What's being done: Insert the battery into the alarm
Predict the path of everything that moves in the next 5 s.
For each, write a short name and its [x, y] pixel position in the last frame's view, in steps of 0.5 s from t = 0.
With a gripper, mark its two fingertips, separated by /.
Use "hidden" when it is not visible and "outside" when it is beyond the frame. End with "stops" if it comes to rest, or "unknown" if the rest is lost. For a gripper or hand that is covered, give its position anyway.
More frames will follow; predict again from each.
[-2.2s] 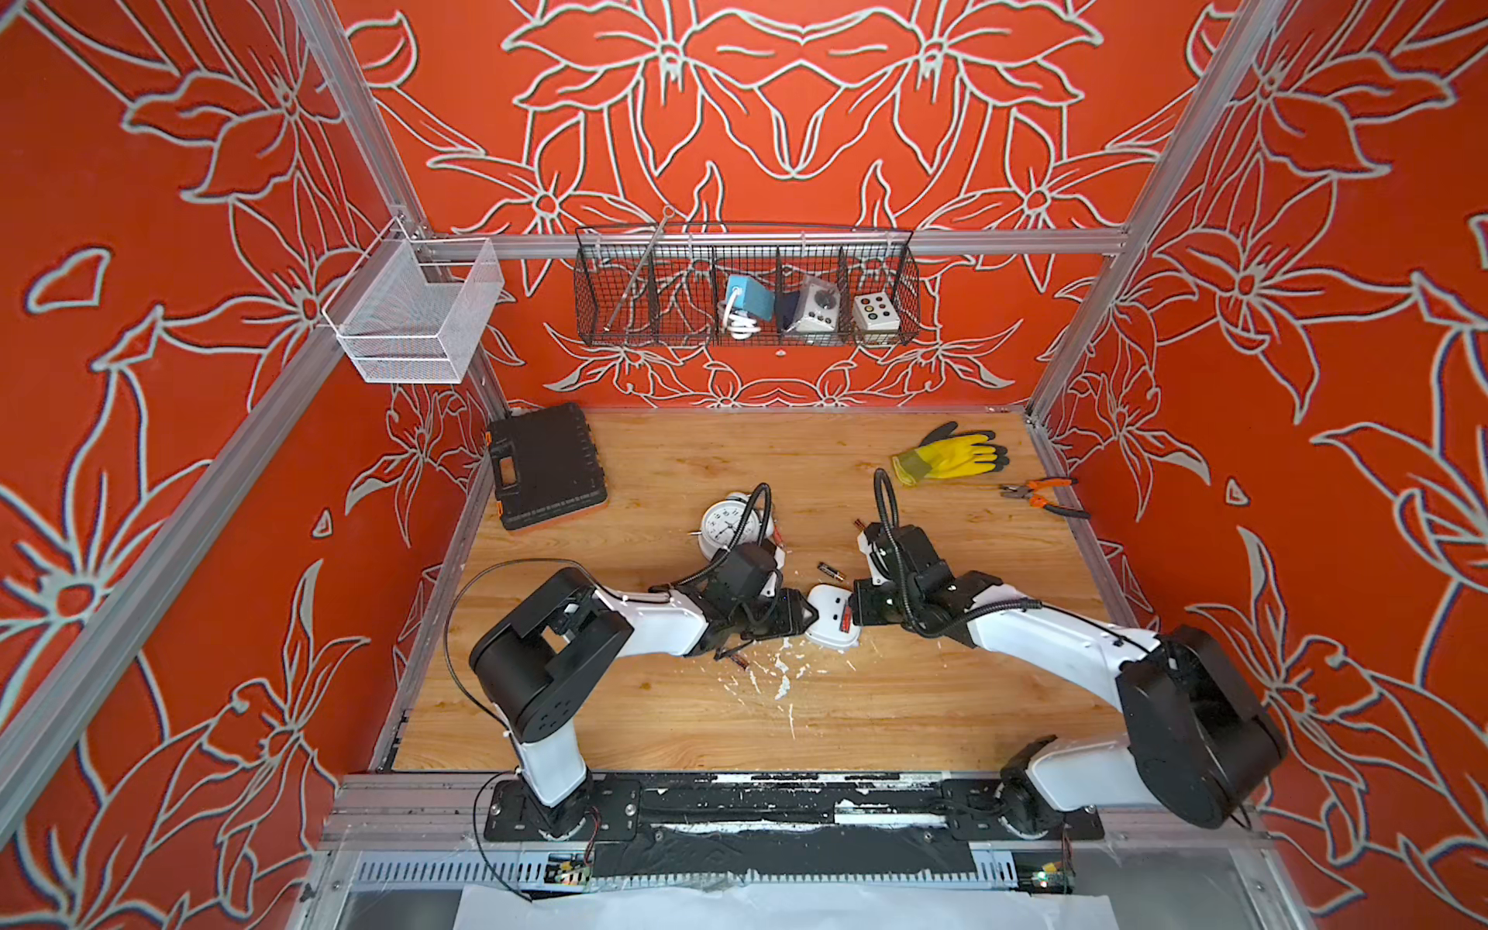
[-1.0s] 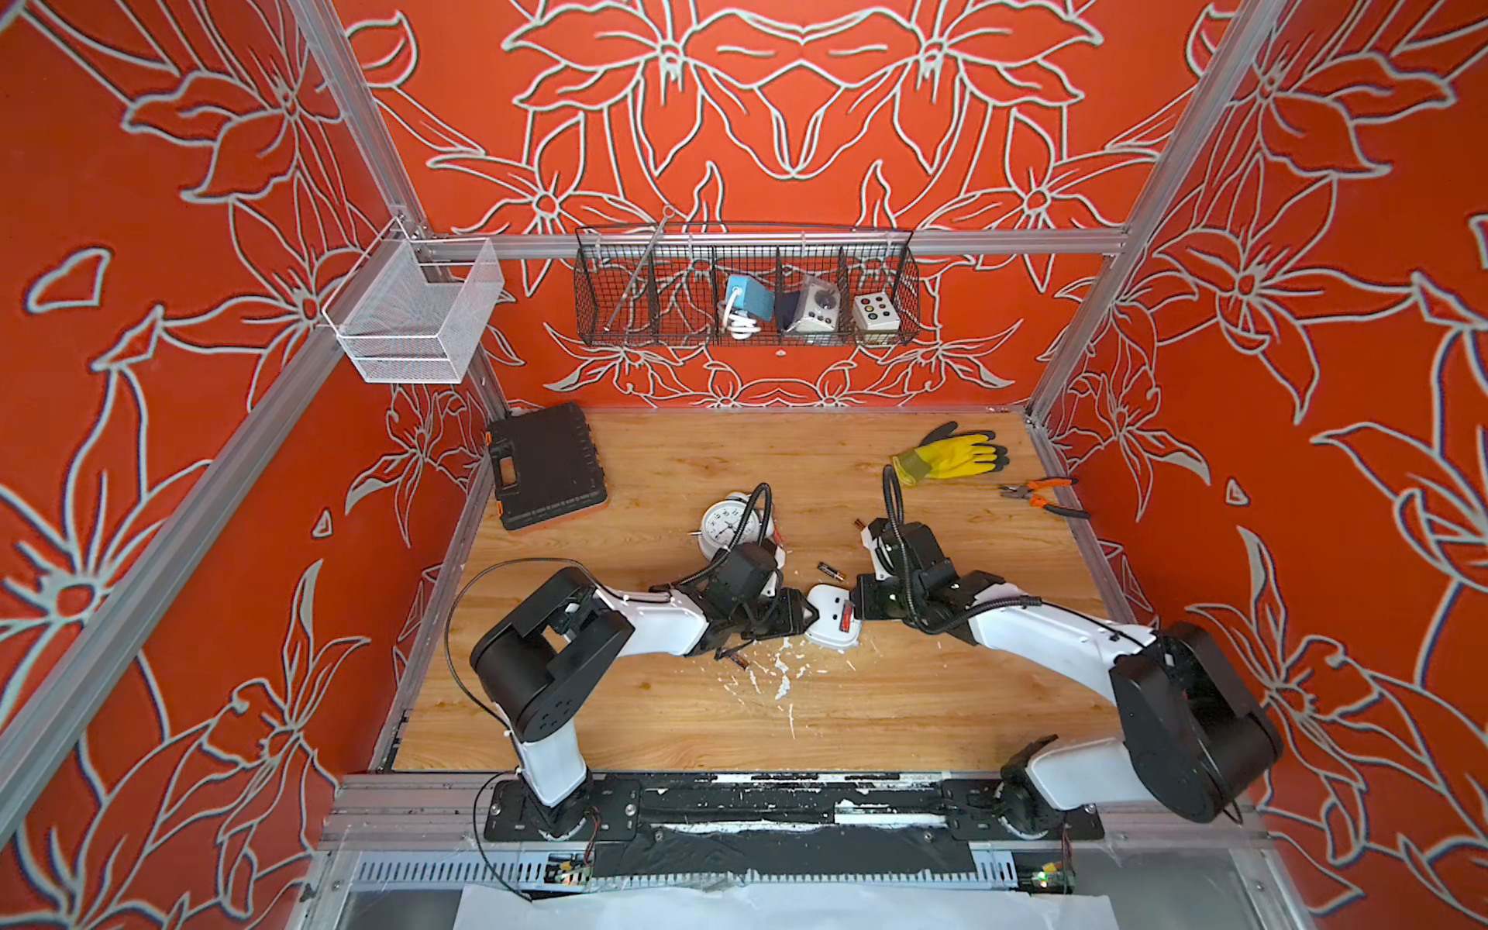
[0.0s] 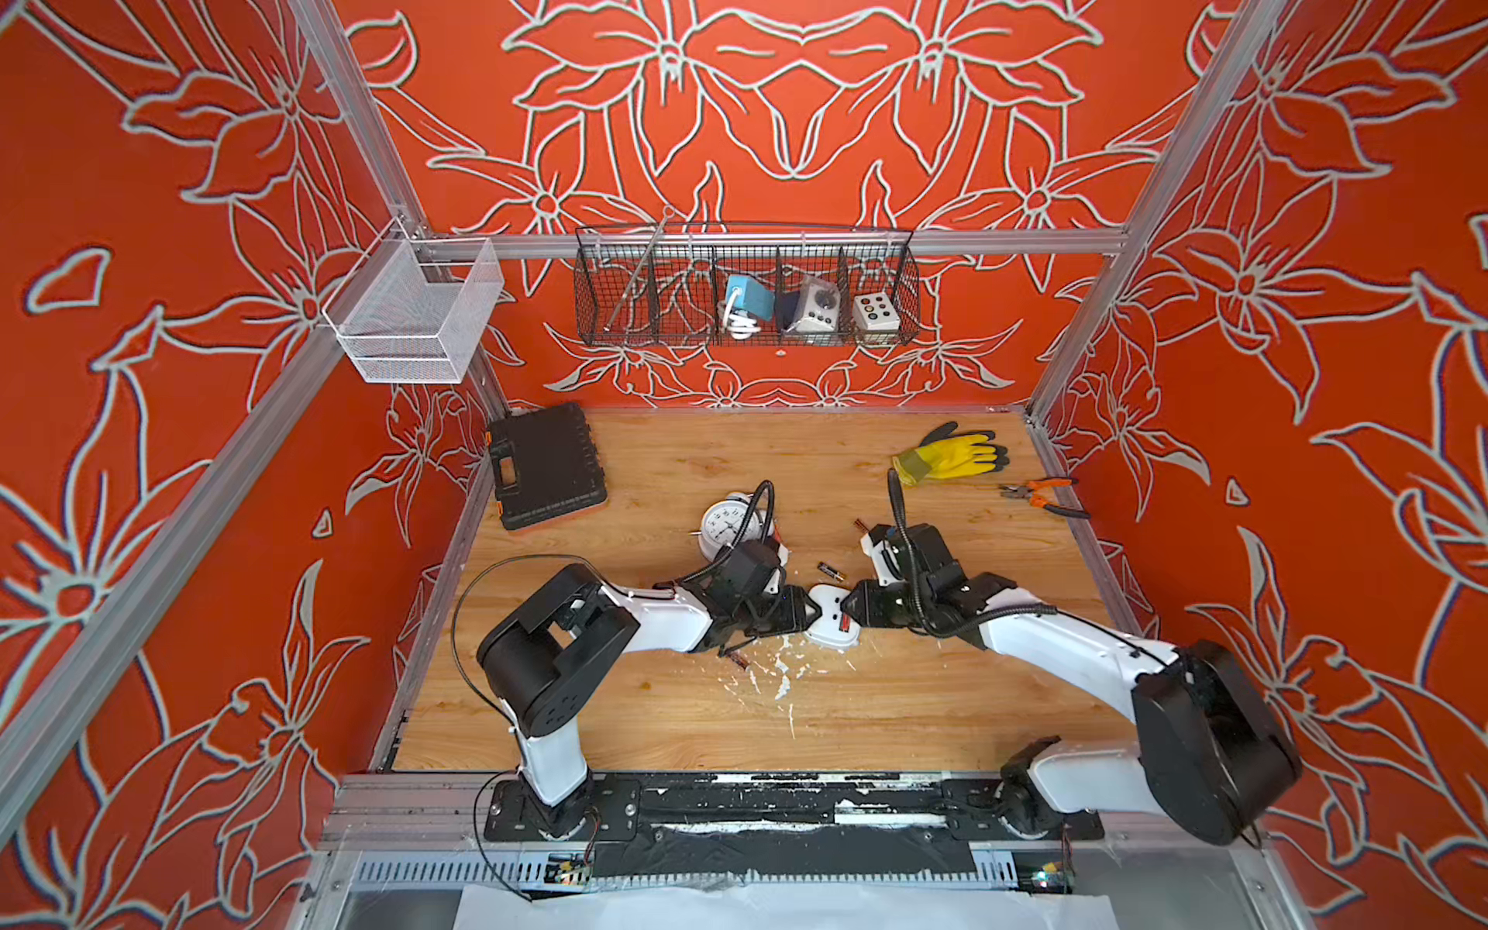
white battery cover: hidden hidden hidden [895, 604] [895, 604] [895, 604] [892, 604] [892, 597] [888, 589] [870, 593] [849, 599]
right gripper: [842, 602]/[844, 611] [846, 603]/[848, 613] [838, 601]/[841, 611] [877, 587]/[881, 598] [894, 590]/[897, 602] [895, 598]/[897, 609] [895, 600]/[895, 607] [896, 594]/[896, 601] [893, 587]/[893, 594] [875, 590]/[875, 597] [853, 595]/[853, 602]

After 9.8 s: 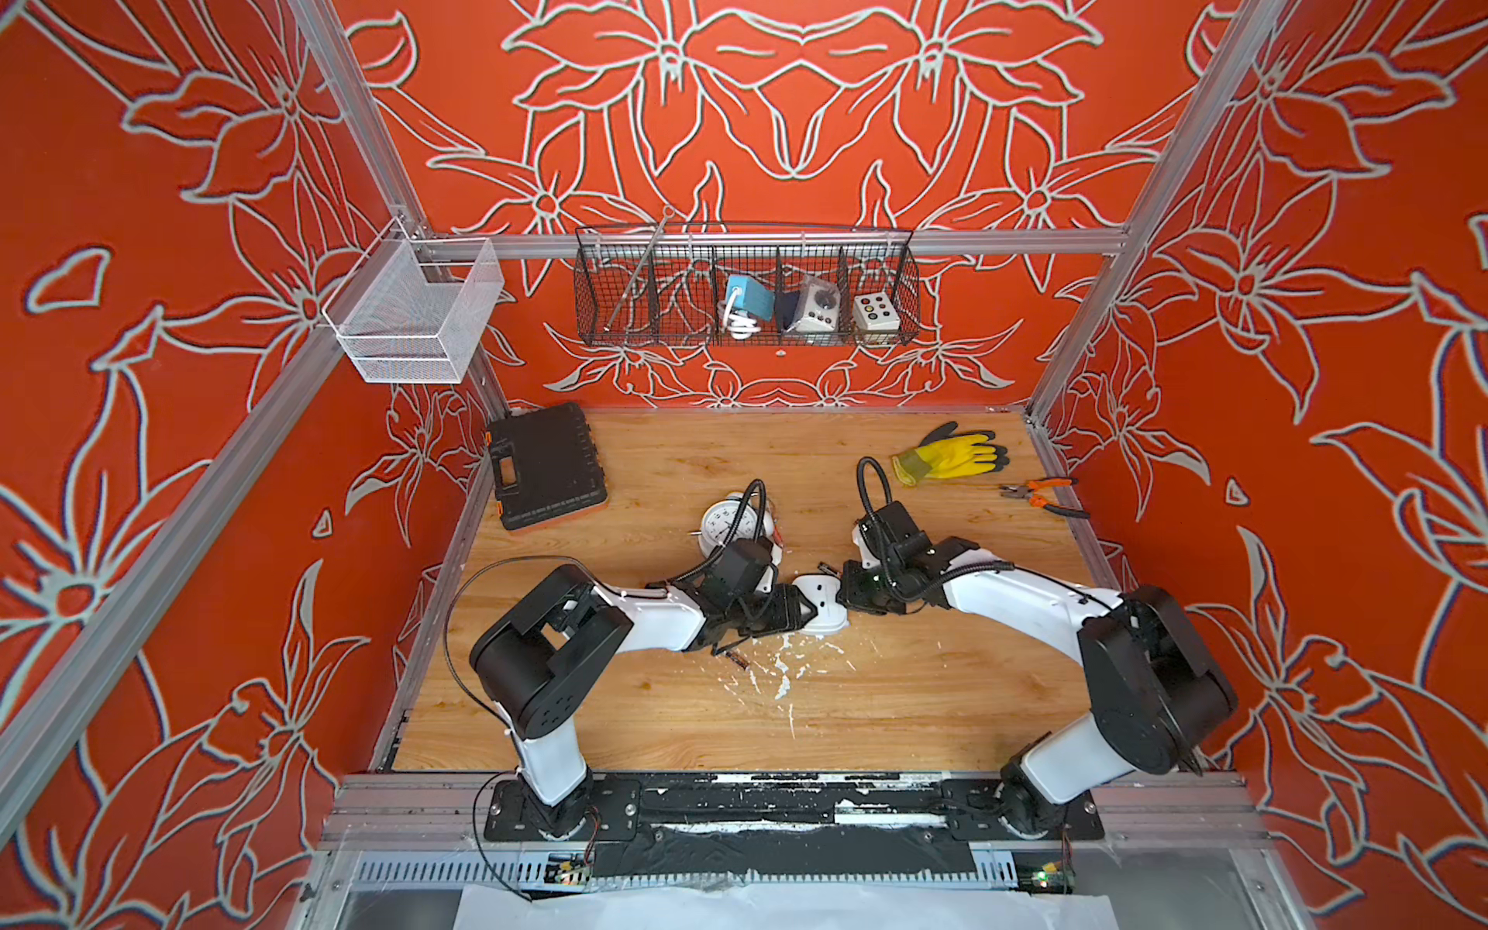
left gripper: [818, 607]/[816, 616] [816, 605]/[814, 614] [816, 604]/[814, 614] [814, 604]/[812, 614] [814, 604]/[811, 614] [814, 604]/[811, 614] [814, 604]/[811, 614] [814, 604]/[811, 614] [813, 604]/[810, 613] [807, 601]/[804, 611] [772, 591]/[768, 608]
right gripper: [835, 595]/[835, 602] [833, 591]/[833, 598] [832, 591]/[832, 598] [828, 588]/[830, 595] [827, 589]/[830, 596] [826, 592]/[828, 599] [825, 593]/[828, 600] [825, 596]/[828, 603] [827, 596]/[830, 603] [829, 590]/[831, 599] [823, 567]/[825, 589]

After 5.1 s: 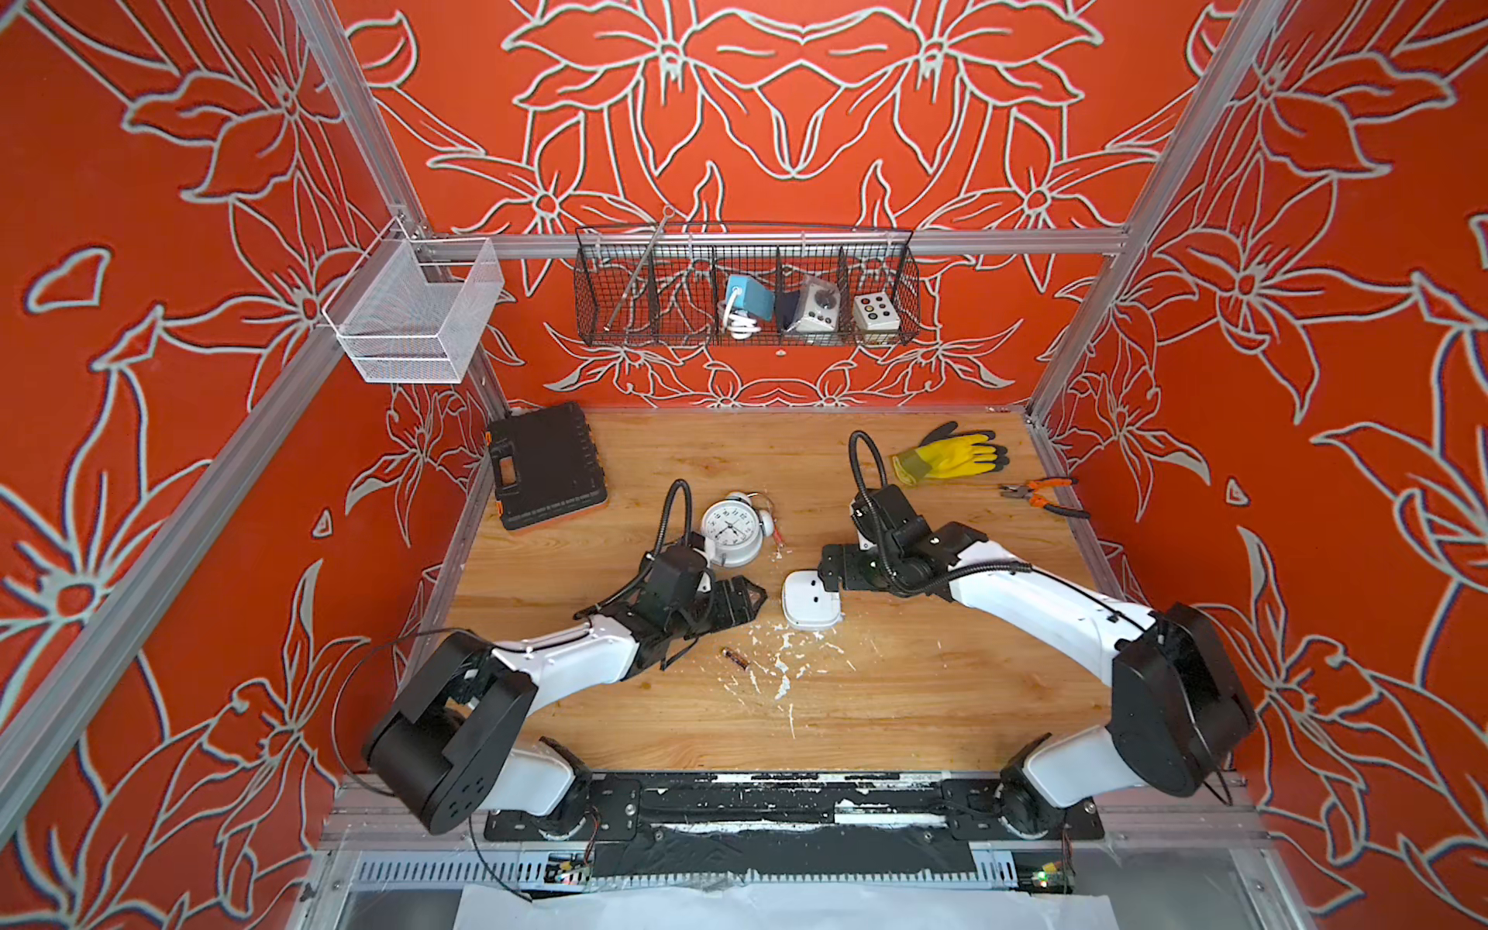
small square white alarm clock: [811, 600] [811, 600] [811, 600] [811, 597] [812, 588] [814, 576] [812, 575] [811, 574] [801, 570] [789, 564] [791, 562]
white battery cover: [825, 600] [825, 600] [825, 600] [825, 596] [825, 585] [825, 572] [823, 570] [823, 570] [812, 566] [799, 561] [790, 558]
left gripper: [763, 588]/[758, 607] [742, 591]/[735, 611] [742, 591]/[735, 611] [749, 594]/[741, 615] [770, 598]/[758, 622] [793, 590]/[782, 617] [799, 581]/[799, 599] [800, 579]/[804, 591] [790, 572]/[796, 587] [777, 563]/[785, 584] [774, 561]/[790, 584]
right gripper: [821, 560]/[823, 586] [786, 558]/[790, 593] [779, 568]/[785, 601] [779, 571]/[785, 604] [785, 563]/[791, 595] [793, 553]/[802, 583] [789, 553]/[800, 582] [788, 553]/[800, 581] [797, 545]/[814, 576] [809, 534]/[831, 569] [818, 526]/[838, 567]

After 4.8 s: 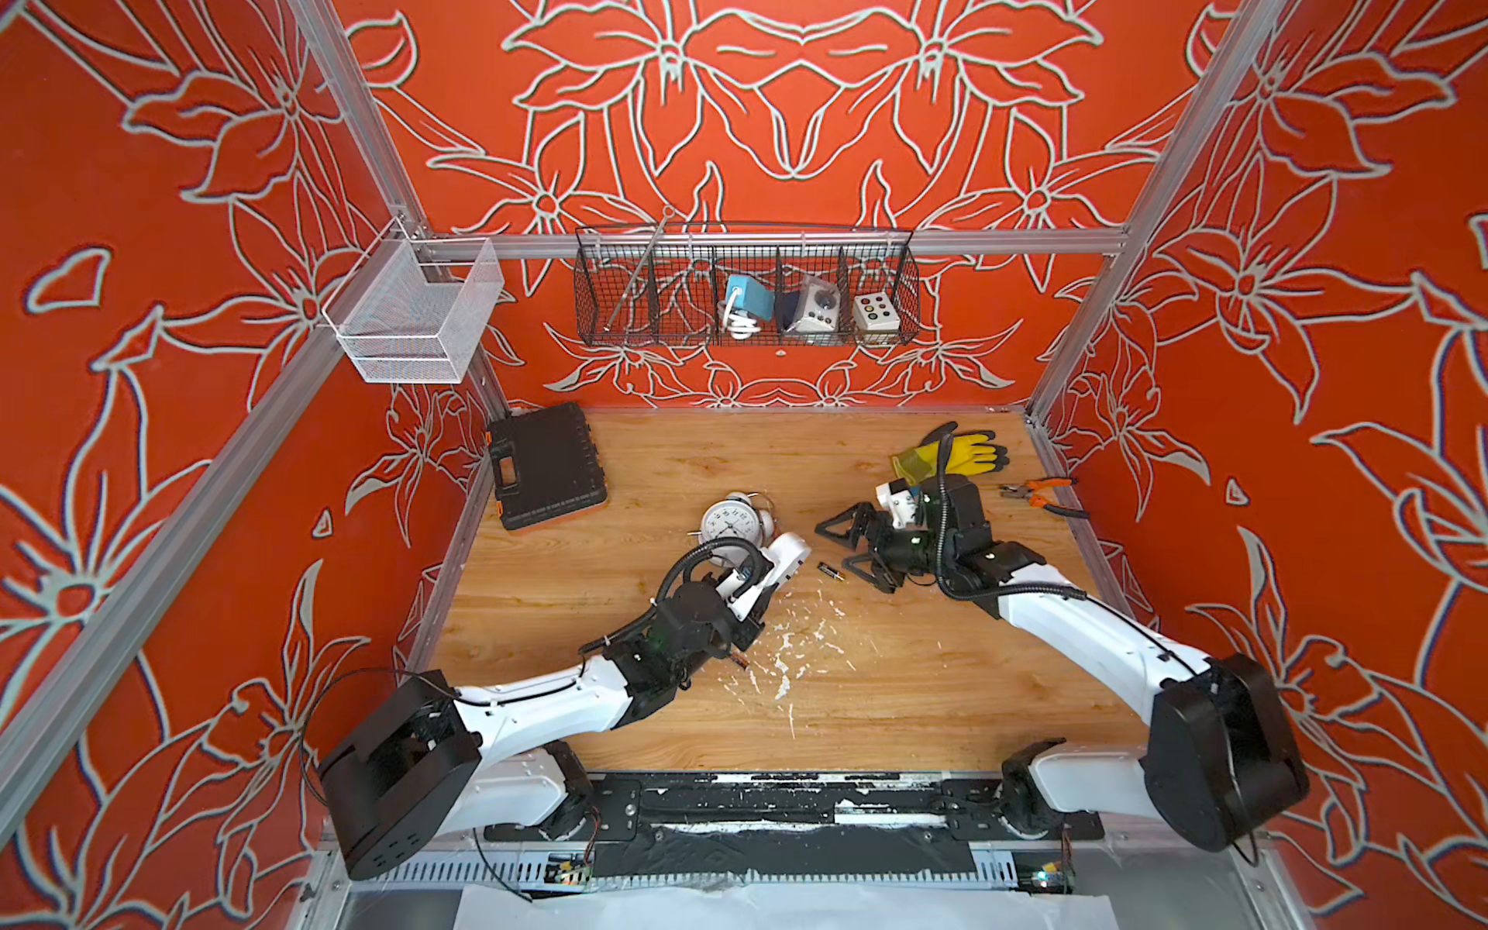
small square white alarm clock: [781, 560] [807, 565] [807, 570] [812, 578] [817, 572] [838, 521] [829, 495] stops
left gripper: [770, 558]/[779, 581] [781, 565]/[807, 588] [784, 565]/[814, 598] [788, 572]/[812, 603] [777, 561]/[825, 619] [758, 569]/[813, 625] [750, 594]/[807, 641] [744, 590]/[799, 635] [729, 585]/[774, 601] [716, 561]/[732, 570] [716, 558]/[725, 569]
right gripper: [816, 528]/[842, 565] [821, 523]/[832, 570] [818, 532]/[832, 574] [820, 547]/[832, 579] [826, 546]/[838, 571] [846, 501]/[858, 526] [834, 478]/[848, 500] [829, 474]/[843, 498] [833, 474]/[856, 499] [824, 484]/[842, 500] [776, 493]/[789, 504]

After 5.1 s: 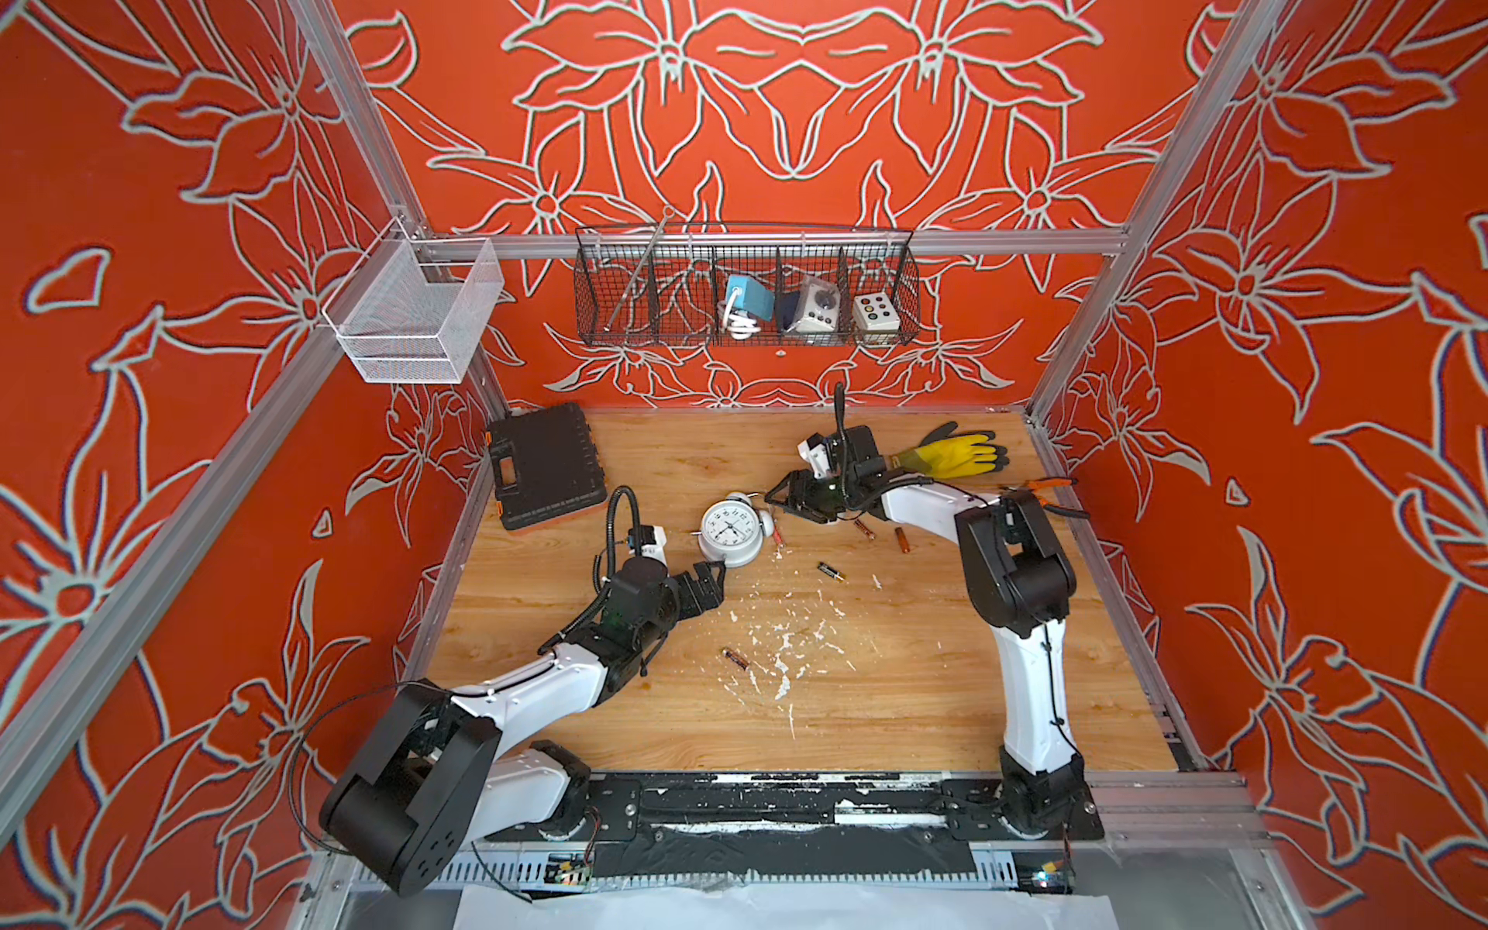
round white twin-bell alarm clock: [732, 530] [732, 530] [729, 527] [721, 521] [732, 546] [744, 581] [749, 583] [755, 585] [779, 594] [832, 614] [897, 607]
right gripper: [765, 495]/[777, 505] [759, 495]/[769, 503] [760, 498]/[767, 503] [765, 498]/[772, 505] [774, 521]/[781, 528] [786, 556]/[793, 563] [789, 555]/[795, 562] [791, 554]/[798, 561] [809, 561]/[816, 568] [849, 579]/[856, 588] [897, 586]/[904, 602]

